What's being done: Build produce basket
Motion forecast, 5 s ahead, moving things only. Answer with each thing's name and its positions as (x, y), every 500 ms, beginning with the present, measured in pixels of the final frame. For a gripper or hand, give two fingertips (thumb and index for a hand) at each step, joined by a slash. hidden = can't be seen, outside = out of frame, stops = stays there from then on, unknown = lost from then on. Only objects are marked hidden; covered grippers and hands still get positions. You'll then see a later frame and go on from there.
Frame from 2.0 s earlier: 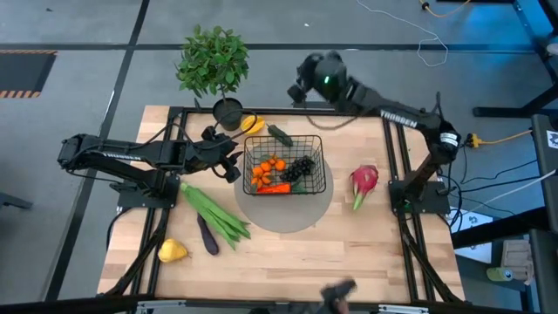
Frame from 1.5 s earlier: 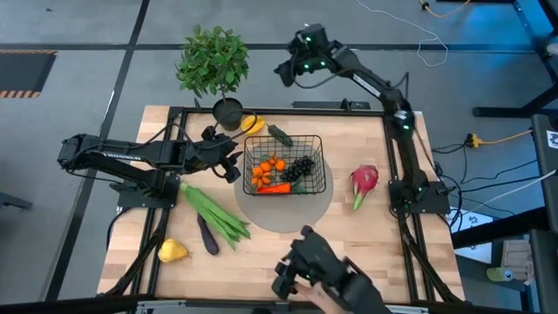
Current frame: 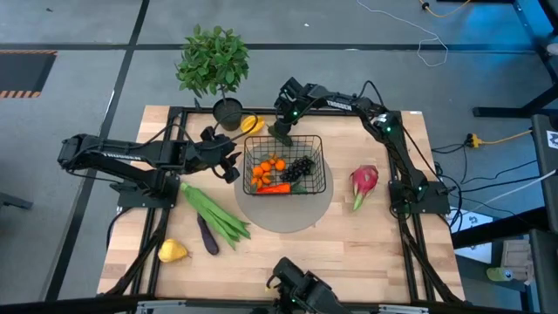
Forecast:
dark green cucumber: (280, 135) (281, 136) (281, 138) (279, 129) (278, 125) (281, 152) (284, 164) (289, 158) stops
robot's left gripper: (238, 144)/(242, 151) (238, 144)/(242, 151) (238, 144)/(242, 151) (237, 145)/(241, 152) (237, 145)/(241, 152) (237, 145)/(241, 152) (237, 145)/(241, 152) (237, 145)/(241, 152) (231, 149)/(235, 155) (227, 166)/(230, 173) (215, 199)/(218, 205)
robot's right gripper: (275, 133)/(278, 129) (280, 135)/(283, 131) (282, 137)/(284, 135) (282, 135)/(282, 135) (277, 111)/(277, 111) (282, 144)/(282, 144) (285, 160)/(285, 159) (291, 151)/(291, 146) (296, 153)/(297, 147) (319, 155)/(321, 149) (332, 174)/(335, 168)

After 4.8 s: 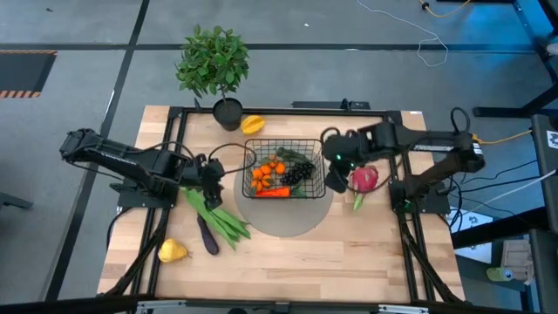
purple eggplant: (208, 235) (208, 235) (208, 235) (206, 238) (199, 250) (198, 252) (202, 253) (232, 223) (257, 174) (275, 174) (279, 177)
robot's left gripper: (223, 181)/(225, 188) (206, 207)/(212, 211) (199, 219)/(206, 221) (198, 229)/(205, 230) (195, 238)/(203, 238) (198, 236)/(203, 237) (210, 240)/(212, 241) (250, 203)/(251, 205) (281, 154)/(282, 159) (268, 150)/(272, 160) (220, 186)/(224, 196)
robot's right gripper: (330, 168)/(333, 162) (336, 180)/(339, 175) (340, 190)/(343, 185) (338, 194)/(341, 188) (338, 194)/(341, 189) (337, 195)/(339, 189) (337, 195)/(339, 189) (336, 195)/(339, 190) (341, 197)/(344, 192) (342, 201)/(346, 196) (342, 201)/(345, 196)

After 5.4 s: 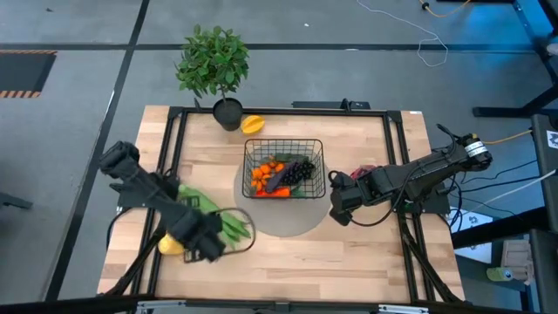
yellow pear: (172, 244) hidden hidden hidden hidden hidden hidden (246, 202) (267, 178) (267, 170) (260, 162)
robot's left gripper: (192, 222)/(193, 234) (190, 246)/(188, 257) (190, 249)/(189, 260) (188, 251)/(186, 261) (188, 254)/(187, 258) (191, 255)/(191, 256) (206, 243)/(206, 243) (242, 204)/(242, 204) (263, 157)/(263, 158) (267, 146)/(268, 152) (248, 147)/(249, 153)

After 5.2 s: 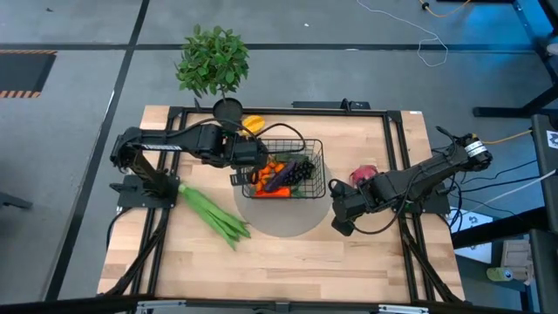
pink dragon fruit: (364, 183) (364, 183) (364, 183) (364, 183) (364, 183) (364, 183) (364, 183) (350, 188) (344, 189) (355, 196) (329, 190)
robot's right gripper: (340, 213)/(343, 207) (353, 202)/(359, 199) (352, 199)/(358, 197) (357, 201)/(363, 200) (358, 198)/(365, 197) (354, 200)/(370, 201) (352, 198)/(364, 198) (362, 201)/(362, 201) (357, 194)/(357, 194) (367, 196)/(367, 196) (358, 207)/(358, 207)

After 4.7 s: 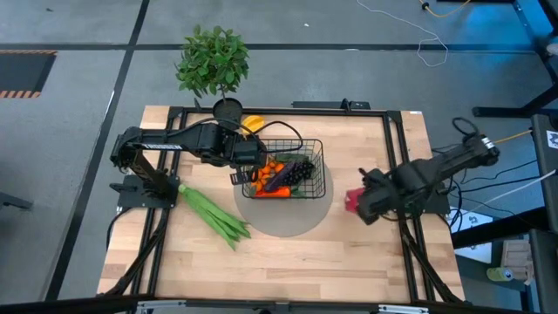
pink dragon fruit: (361, 200) (307, 183) (279, 173) (295, 177) (307, 179) stops
hand on the left: outside outside outside outside outside outside outside (234, 311)/(223, 297) (245, 308)/(234, 295) (240, 297)/(228, 282) (234, 297)/(221, 283)
robot's left gripper: (245, 146)/(246, 152) (245, 146)/(246, 152) (242, 146)/(243, 152) (238, 146)/(239, 152) (235, 151)/(237, 157) (233, 118)/(236, 123) (254, 99)/(256, 104) (261, 108)/(266, 118) (264, 106)/(269, 116) (259, 111)/(264, 120) (252, 112)/(256, 122)
robot's right gripper: (379, 205)/(379, 205) (333, 187)/(333, 187) (296, 175)/(297, 173) (295, 156)/(297, 153) (307, 127)/(308, 124) (329, 91)/(332, 89) (358, 125)/(360, 123) (353, 130)/(356, 129) stops

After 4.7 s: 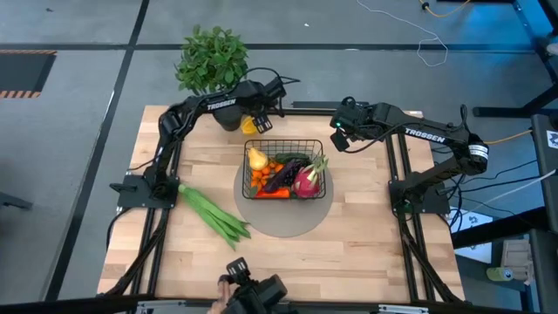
yellow star fruit: (252, 125) (250, 125) (252, 127) (262, 122) (275, 125) (280, 149) (283, 164) (284, 163) stops
hand on the left: (236, 295)/(224, 280) (232, 298)/(220, 286) (236, 307)/(225, 296) (247, 309)/(237, 298) outside outside outside outside outside outside outside
robot's left gripper: (254, 109)/(259, 118) (251, 120)/(255, 129) (255, 126)/(257, 131) (265, 123)/(265, 123) (275, 111)/(275, 111) (281, 156)/(281, 156) (281, 155)/(280, 163) (267, 179)/(266, 187) (242, 211)/(239, 219) (246, 213)/(243, 220) (250, 208)/(248, 215)
robot's right gripper: (353, 130)/(355, 128) (353, 130)/(355, 128) (353, 130)/(355, 128) (353, 130)/(355, 128) (353, 130)/(355, 129) (353, 130)/(355, 129) (352, 134)/(355, 132) (353, 135)/(355, 133) (353, 137)/(355, 136) (351, 142)/(353, 140) (350, 143)/(352, 142)

